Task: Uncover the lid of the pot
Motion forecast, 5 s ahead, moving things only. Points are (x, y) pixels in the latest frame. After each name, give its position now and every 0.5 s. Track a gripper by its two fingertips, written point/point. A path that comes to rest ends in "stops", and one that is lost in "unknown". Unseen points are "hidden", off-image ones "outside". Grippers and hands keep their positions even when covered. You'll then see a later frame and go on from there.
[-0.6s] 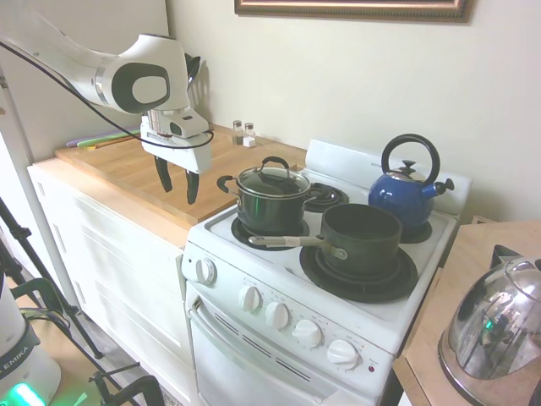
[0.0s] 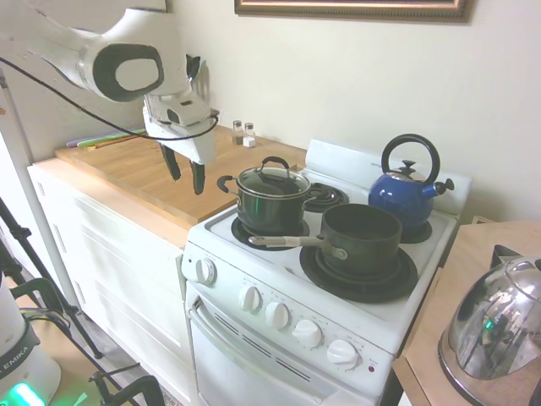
glass pot lid with black handle: (273, 180) (273, 180) (273, 180) (273, 180) (273, 180) (273, 180) (273, 179) (268, 160) (240, 109) (221, 109) (223, 132)
gripper: (208, 194)/(188, 180) (232, 155)/(217, 134) (262, 152)/(255, 132) (279, 168)/(274, 151) (283, 169)/(279, 155) (286, 172)/(283, 163) (286, 168)/(286, 167) (279, 145)/(279, 145) (244, 86)/(244, 86) (231, 96)/(231, 96) (232, 120)/(232, 120)

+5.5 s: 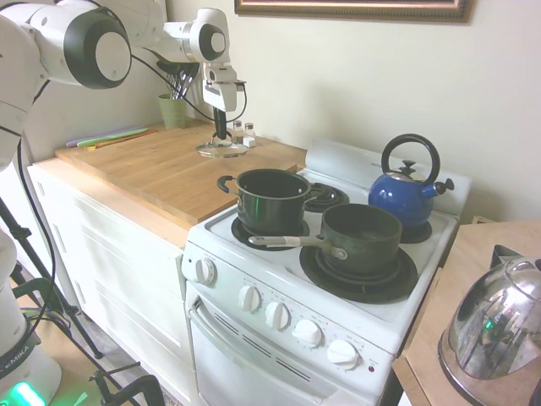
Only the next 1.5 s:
glass pot lid with black handle: (222, 148) (223, 158) (223, 160) (223, 162)
gripper: (232, 136)/(232, 136) (234, 146)/(234, 146) (233, 150)/(233, 150) (232, 150)/(231, 150)

